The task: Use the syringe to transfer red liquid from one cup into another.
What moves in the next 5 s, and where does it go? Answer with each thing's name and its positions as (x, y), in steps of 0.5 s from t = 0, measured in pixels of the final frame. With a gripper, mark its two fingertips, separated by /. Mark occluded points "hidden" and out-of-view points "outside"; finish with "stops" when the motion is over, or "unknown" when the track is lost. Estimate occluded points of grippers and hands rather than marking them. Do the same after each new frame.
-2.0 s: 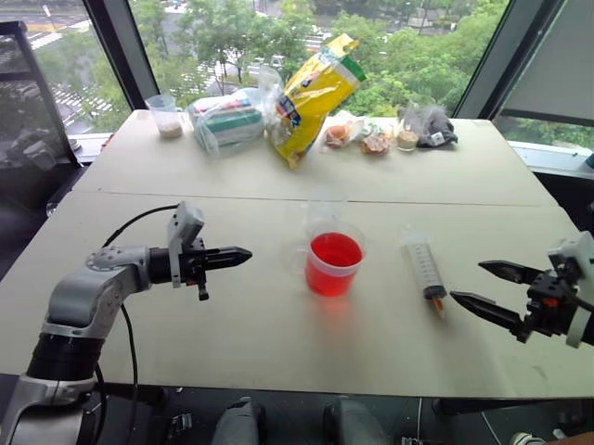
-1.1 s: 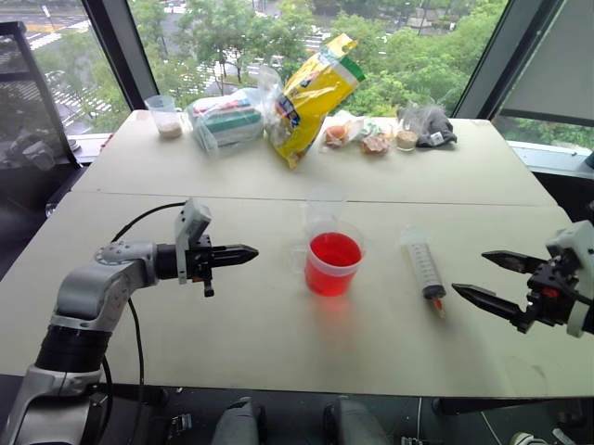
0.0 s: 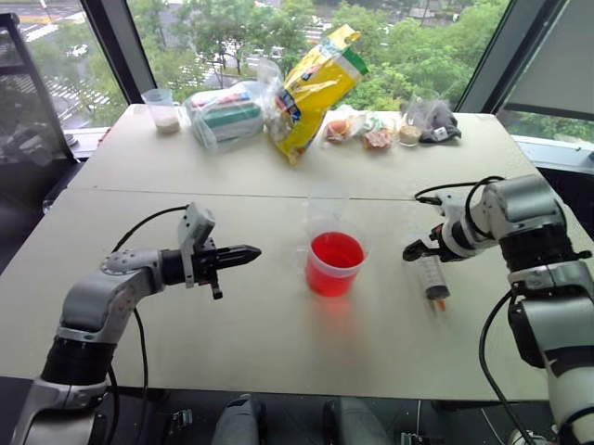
large clear plastic syringe: (428, 269) (430, 262) (424, 145) (376, 140) (337, 207) (334, 210) (332, 211) (334, 214) (335, 213) stops
left gripper: (262, 252)/(257, 249) (259, 249)/(254, 247) (262, 220)/(257, 217) (275, 190)/(270, 187) (298, 174)/(292, 163) (330, 171)/(321, 143) (327, 174)/(317, 142) (342, 171)/(335, 150) (348, 167)/(343, 162) (348, 161)/(343, 156) (347, 161)/(343, 158)
right gripper: (404, 258)/(429, 239) (409, 256)/(417, 235) (399, 138)/(431, 125) (350, 137)/(388, 126) (316, 202)/(346, 190) (313, 205)/(342, 192) (312, 207)/(342, 193) (313, 210)/(342, 195) (314, 209)/(343, 195) (314, 202)/(343, 190) (314, 203)/(343, 192)

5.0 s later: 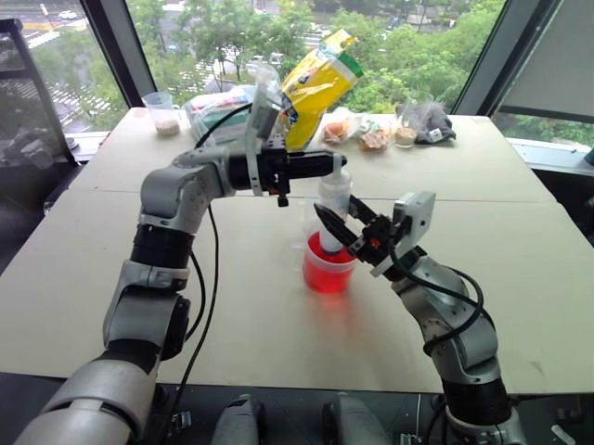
large clear plastic syringe: (334, 209) (335, 210) (336, 211) (336, 211) (338, 209) (339, 206) (336, 199) (342, 187) (345, 160) (343, 127) (337, 133)
left gripper: (347, 161)/(343, 158) (348, 164)/(344, 160) (349, 165)/(345, 161) (350, 165)/(345, 161) (352, 160)/(348, 157) (355, 156)/(350, 152) (345, 150)/(340, 139) (332, 154)/(326, 139) (304, 151)/(297, 137) (284, 146)/(275, 133) (303, 128)/(292, 115)
right gripper: (314, 203)/(343, 192) (315, 205)/(344, 194) (316, 206)/(345, 195) (316, 206)/(346, 195) (317, 206)/(347, 195) (318, 206)/(348, 196) (314, 210)/(343, 198) (320, 199)/(350, 187) (324, 170)/(354, 158) (323, 137)/(350, 125) (318, 141)/(344, 130)

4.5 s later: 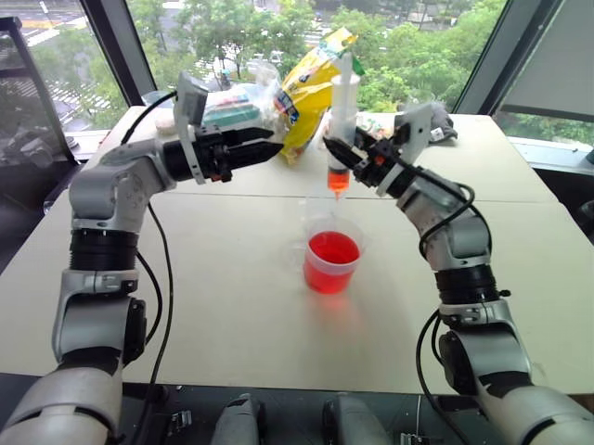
large clear plastic syringe: (343, 127) (337, 133) (331, 138) (327, 145) (328, 149) (327, 149) (325, 156) (325, 163) (327, 157) (329, 150) (394, 101)
left gripper: (284, 146)/(275, 133) (303, 128)/(292, 115) (322, 111)/(310, 98) (340, 98)/(328, 87) (344, 98)/(334, 91) (340, 102)/(333, 96) (338, 113)/(332, 108) (338, 124)/(332, 120) (307, 123)/(295, 115) (268, 121)/(248, 108) (287, 192)/(267, 173)
right gripper: (323, 137)/(350, 125) (318, 141)/(344, 130) (313, 146)/(339, 135) (309, 151)/(335, 140) (309, 155)/(335, 144) (309, 153)/(334, 142) (307, 155)/(333, 144) (306, 159)/(332, 146) (309, 152)/(335, 141) (312, 143)/(339, 133) (376, 90)/(401, 84)

